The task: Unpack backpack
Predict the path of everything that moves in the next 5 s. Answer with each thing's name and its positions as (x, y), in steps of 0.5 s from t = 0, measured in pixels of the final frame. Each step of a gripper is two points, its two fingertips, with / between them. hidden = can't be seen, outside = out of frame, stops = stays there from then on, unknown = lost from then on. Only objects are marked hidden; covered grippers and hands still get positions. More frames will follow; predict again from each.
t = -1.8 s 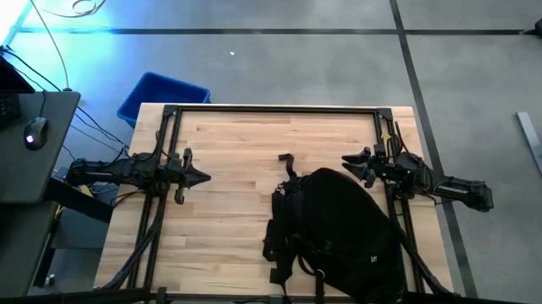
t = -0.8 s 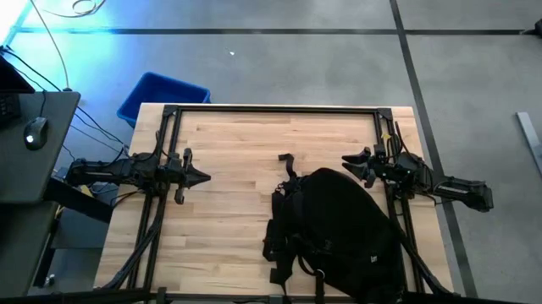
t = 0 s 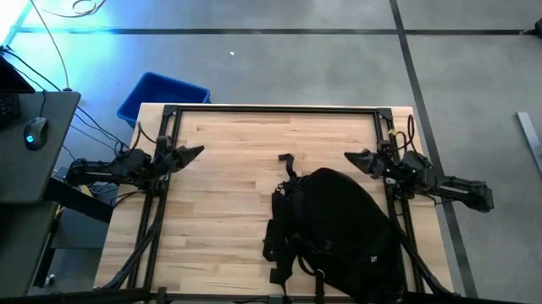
black backpack: (335, 234) (335, 234) (335, 234) (335, 234) (335, 234) (334, 234) (332, 234) (326, 233) (303, 222) (287, 208) (276, 205)
robot's left gripper: (204, 148)/(204, 148) (206, 148)/(206, 148) (208, 153)/(208, 153) (209, 159)/(209, 159) (209, 159)/(209, 159) (209, 158)/(209, 159) (210, 158)/(209, 159) (206, 153)/(206, 154) (222, 153)/(222, 153) (271, 199)/(271, 199) (263, 233)/(263, 233)
robot's right gripper: (346, 155)/(344, 153) (357, 175)/(350, 167) (350, 227)/(342, 217) (393, 288)/(382, 275) (390, 280)/(381, 266) (387, 277)/(380, 264) (382, 276)/(377, 264) (369, 276)/(368, 273) (324, 233)/(324, 228) (298, 196)/(298, 192) (274, 139)/(275, 137)

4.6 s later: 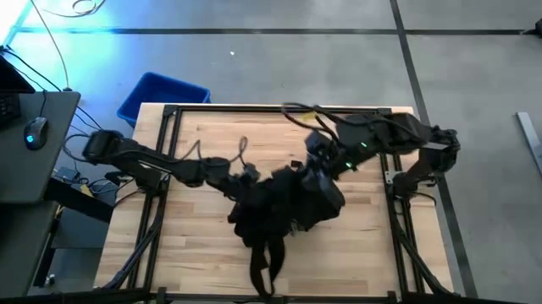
black backpack: (284, 205) (274, 205) (269, 206) (263, 206) (263, 206) (273, 206) stops
robot's left gripper: (273, 211)/(273, 211) (257, 232)/(257, 232) (220, 205)/(220, 205) (217, 211)/(217, 211) (253, 228)/(253, 228) (254, 224)/(254, 224) (246, 159)/(246, 160) (262, 128)/(265, 133) (271, 128)/(274, 134) (272, 125)/(274, 132) (275, 123)/(276, 130)
robot's right gripper: (290, 185)/(289, 181) (273, 137)/(274, 135) (270, 141)/(271, 139) (270, 150)/(272, 146) (275, 131)/(280, 120) (277, 146)/(280, 134) (285, 133)/(287, 126) (283, 142)/(283, 137) (282, 138)/(283, 135) (277, 146)/(279, 143) (293, 137)/(294, 134)

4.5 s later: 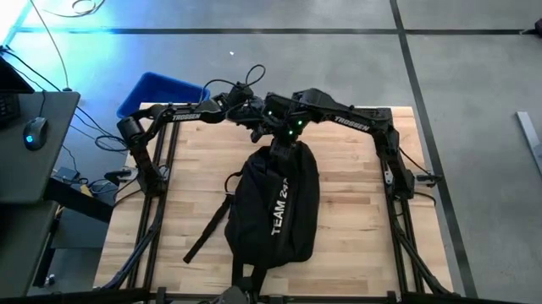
black backpack: (274, 206) (274, 206) (274, 206) (274, 206) (275, 206) (275, 206) (273, 203) (271, 194) (271, 190) stops
robot's left gripper: (272, 125)/(274, 132) (275, 123)/(276, 130) (278, 126)/(279, 131) (280, 134)/(280, 134) (281, 128)/(281, 128) (281, 128)/(281, 128) (279, 122)/(279, 122) (269, 107)/(269, 107) stops
robot's right gripper: (277, 147)/(278, 144) (293, 136)/(293, 133) (285, 146)/(286, 143) (285, 141)/(287, 136) (279, 145)/(280, 138) (279, 144)/(281, 137) (279, 135)/(279, 135) (273, 154)/(273, 154) (266, 130)/(267, 128) (260, 133)/(263, 123) (261, 129)/(264, 120)

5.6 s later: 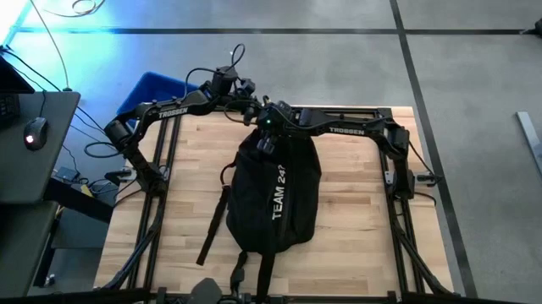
black backpack: (274, 188) (268, 185) (263, 183) (258, 180) (257, 180) (256, 180) stops
robot's left gripper: (271, 110)/(271, 111) (269, 107)/(269, 107) (259, 97)/(259, 97) (251, 96)/(251, 96) (250, 99)/(250, 99) (243, 99)/(244, 100) (238, 134)/(238, 142) (245, 157)/(249, 163) (245, 162)/(245, 162) (229, 157)/(229, 157) (229, 159)/(229, 159)
robot's right gripper: (264, 128)/(264, 128) (264, 139)/(264, 139) (263, 160)/(263, 160) (254, 204)/(254, 204) (260, 254)/(260, 254) (284, 240)/(285, 238) (279, 177)/(284, 166) (267, 178)/(274, 170) (279, 171)/(279, 171) (269, 173)/(269, 173) (253, 181)/(257, 170)

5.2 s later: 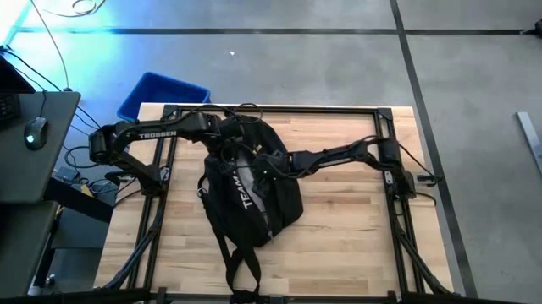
black backpack: (252, 182) (253, 182) (253, 181) (256, 179) (260, 177) (261, 177) (261, 177) (261, 178) (265, 178) (270, 176) (272, 176)
robot's left gripper: (229, 160)/(229, 160) (229, 159)/(229, 159) (217, 164)/(217, 164) (213, 163)/(213, 163) (213, 153)/(214, 157) (213, 187)/(214, 191) (235, 224)/(234, 228) (249, 238)/(249, 241) (250, 233)/(251, 236) (232, 232)/(232, 233) (231, 232)/(231, 232)
robot's right gripper: (254, 181)/(260, 171) (261, 178)/(262, 178) (300, 167)/(300, 167) (320, 175)/(320, 175) (312, 178)/(315, 175) (295, 180)/(296, 170) (280, 215)/(278, 206) (276, 207)/(278, 199) (273, 225)/(273, 220) (277, 207)/(278, 206) (295, 186)/(296, 185)

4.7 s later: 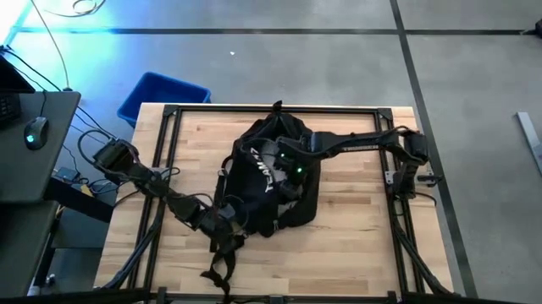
black backpack: (271, 176) (272, 176) (270, 173) (257, 171) (236, 176) stops
small black device with cable: (283, 193) (287, 176) (298, 150) (314, 129) (324, 134) (317, 133) (310, 131) (304, 130) stops
robot's left gripper: (228, 236)/(228, 236) (243, 211)/(243, 211) (253, 195)/(253, 195) (217, 191)/(217, 191) (199, 209)/(199, 209) (197, 210)/(197, 210) (198, 206)/(199, 207) (200, 200)/(201, 201) (202, 198)/(203, 199) (229, 191)/(230, 192) (221, 204)/(221, 204)
robot's right gripper: (285, 195)/(286, 194) (300, 187)/(301, 186) (305, 159)/(306, 159) (327, 133)/(328, 132) (324, 141)/(325, 141) (315, 137)/(315, 138) (308, 138)/(311, 139) (310, 138)/(317, 141) (306, 141)/(311, 137) (259, 164)/(259, 153) (252, 193)/(252, 187)

